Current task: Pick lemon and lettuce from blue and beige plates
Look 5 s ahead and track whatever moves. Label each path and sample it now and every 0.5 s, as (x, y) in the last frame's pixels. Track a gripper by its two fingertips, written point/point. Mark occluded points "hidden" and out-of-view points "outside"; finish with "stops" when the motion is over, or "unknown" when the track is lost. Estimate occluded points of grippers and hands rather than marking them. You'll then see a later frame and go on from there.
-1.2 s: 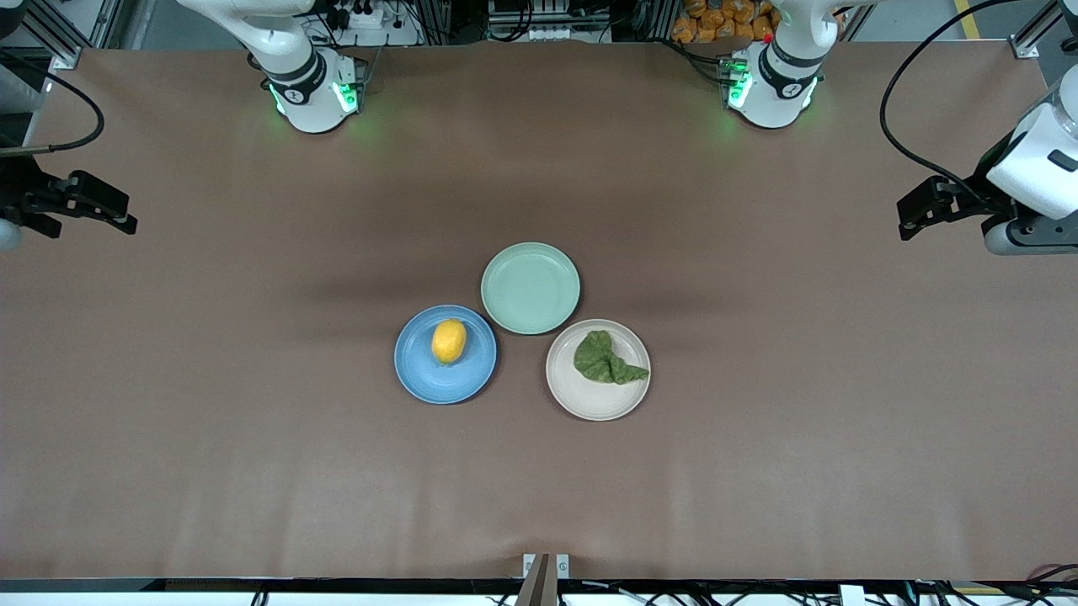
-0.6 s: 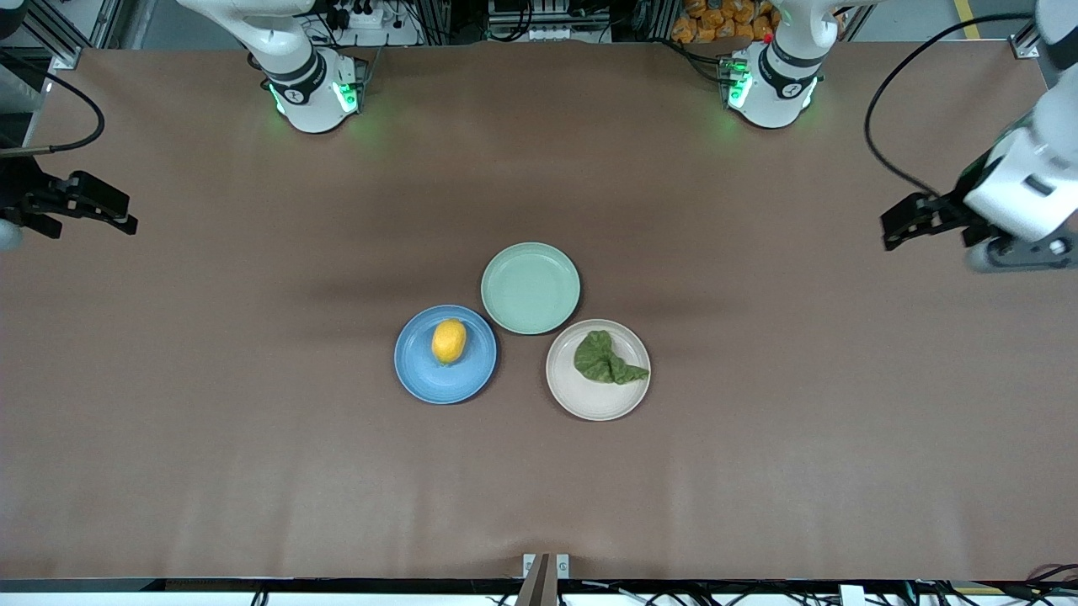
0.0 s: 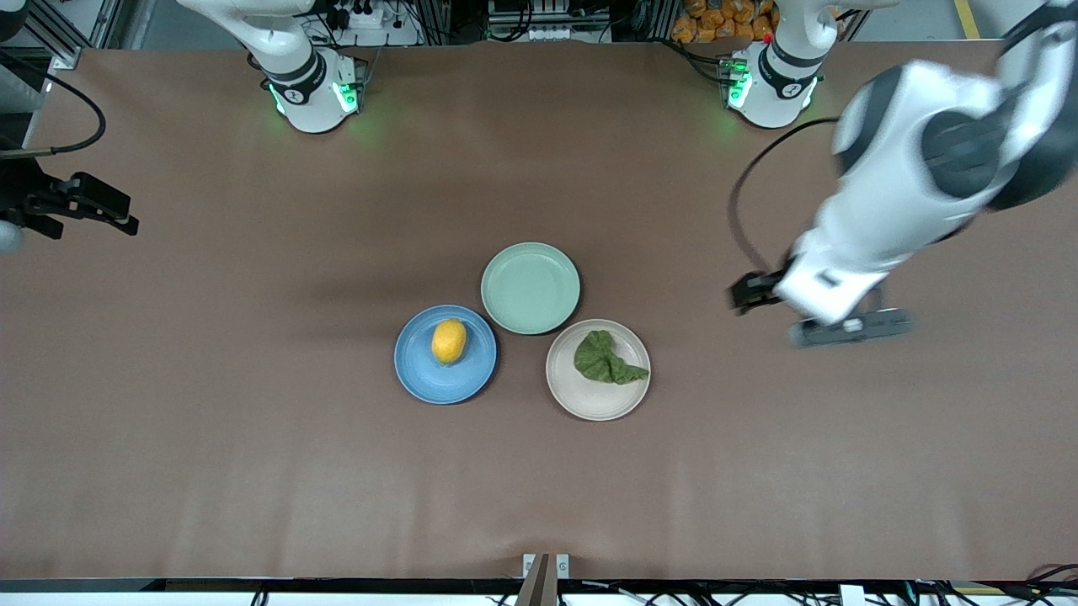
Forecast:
green lettuce leaf: (608, 359) (608, 359) (608, 359) (608, 359) (608, 359) (617, 374) (675, 388) (736, 391) (746, 385) stops
robot's left gripper: (736, 311)/(796, 303) (608, 352)/(656, 339) (591, 352)/(635, 342) (584, 350)/(625, 342) (591, 351)/(615, 347) (605, 360)/(606, 360) (660, 375)/(661, 375) (739, 381)/(744, 379) (757, 383)/(799, 370) (820, 325)/(881, 304) (869, 284)/(938, 266)
robot's right gripper: (64, 232)/(134, 228) (65, 232)/(134, 228) (69, 233)/(138, 229) (71, 233)/(139, 229) (71, 233)/(139, 229) (101, 243)/(167, 237) (167, 274)/(228, 264) (233, 299)/(290, 293) (272, 317)/(327, 314) (337, 325)/(387, 327) (401, 334)/(447, 342)

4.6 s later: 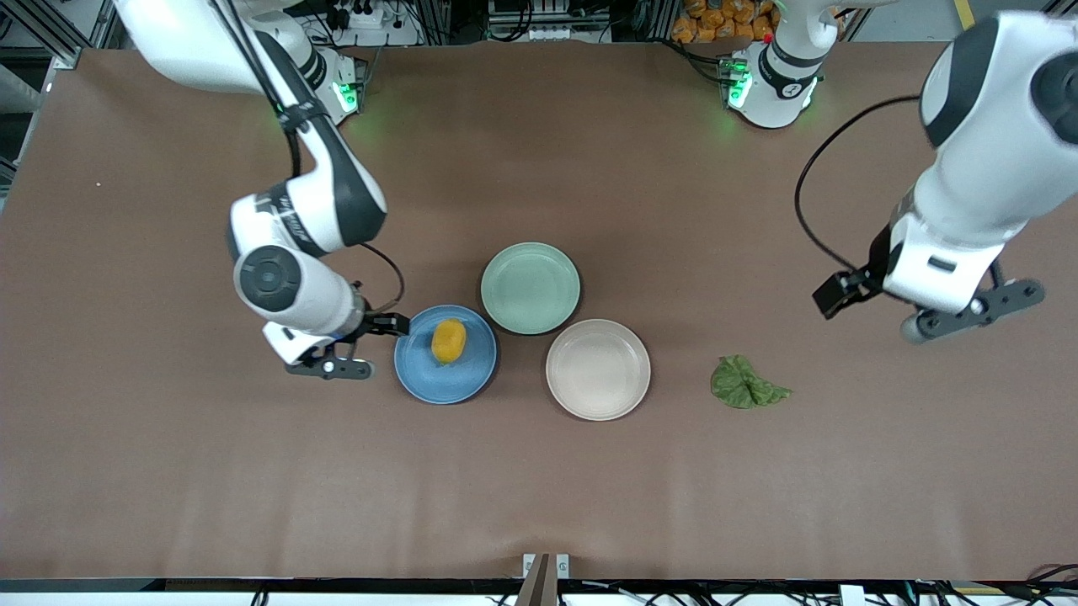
yellow lemon: (448, 340) (449, 341) (449, 342) (444, 346) (414, 358) (363, 373) (262, 386) (216, 386) (234, 378) stops
robot's left gripper: (826, 314)/(888, 293) (882, 278)/(953, 260) (900, 266)/(970, 247) (937, 260)/(1008, 244) (933, 245)/(1006, 230) (935, 242)/(1007, 227) (929, 242)/(1001, 227) stops
robot's right gripper: (346, 327)/(396, 330) (409, 335)/(454, 344) (428, 339)/(470, 348) (442, 338)/(470, 344) (433, 345)/(461, 351) (347, 367)/(377, 372) (245, 385)/(276, 388) (197, 385)/(227, 386) (219, 377)/(250, 377) (186, 356)/(232, 357) (145, 308)/(196, 309)

